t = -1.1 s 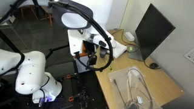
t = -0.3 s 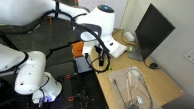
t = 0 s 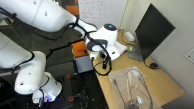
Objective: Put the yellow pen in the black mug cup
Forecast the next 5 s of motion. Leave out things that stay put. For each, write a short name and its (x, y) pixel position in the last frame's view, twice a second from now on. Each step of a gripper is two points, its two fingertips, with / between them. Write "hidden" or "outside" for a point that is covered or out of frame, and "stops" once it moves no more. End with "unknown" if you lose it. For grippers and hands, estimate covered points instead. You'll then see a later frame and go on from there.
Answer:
yellow pen: (109, 66) (109, 66) (109, 66) (109, 66) (112, 65) (116, 63) (116, 56) (114, 47) (112, 42) (109, 41) (106, 44)
gripper: (105, 68)/(106, 60) (108, 71)/(113, 65) (107, 70)/(113, 66) (109, 69)/(112, 68) (112, 70)/(114, 70) (117, 67)/(119, 66) (120, 56)/(121, 55) (117, 47)/(118, 46) (113, 42)/(114, 41) (110, 40)/(110, 39) (108, 43)/(108, 42)

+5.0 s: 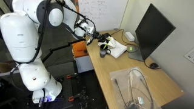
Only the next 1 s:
yellow pen: (106, 44) (104, 48) hidden

